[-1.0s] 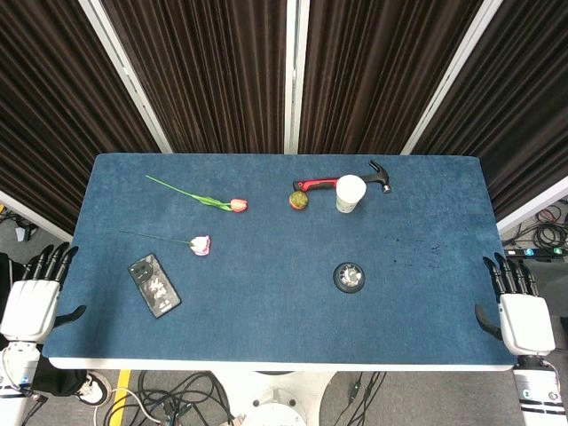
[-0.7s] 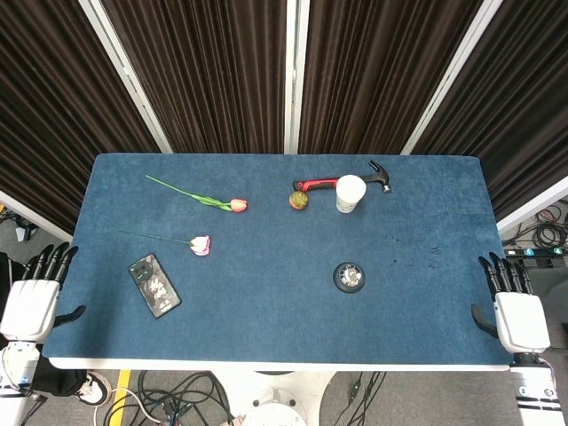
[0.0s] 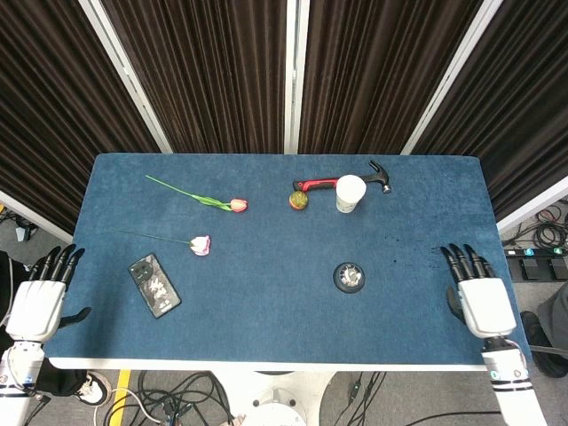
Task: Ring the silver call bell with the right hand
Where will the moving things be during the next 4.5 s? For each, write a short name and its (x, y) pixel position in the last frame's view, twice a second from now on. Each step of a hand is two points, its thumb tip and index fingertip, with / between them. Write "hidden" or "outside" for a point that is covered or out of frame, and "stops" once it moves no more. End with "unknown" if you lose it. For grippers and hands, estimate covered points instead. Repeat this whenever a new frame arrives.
left robot hand: (90, 309)/(83, 249) (89, 308)/(83, 248) (87, 309)/(81, 249) (81, 309)/(73, 249) (78, 308)/(69, 248) (77, 309)/(68, 248) (78, 309)/(69, 248) stops
right robot hand: (449, 288)/(442, 248) (424, 295)/(406, 255) (400, 311)/(381, 272) (382, 306)/(362, 269) (375, 305)/(355, 271) (373, 307)/(353, 270) (373, 306)/(353, 269) (374, 304)/(355, 266) (386, 295)/(366, 255) (452, 292)/(445, 248)

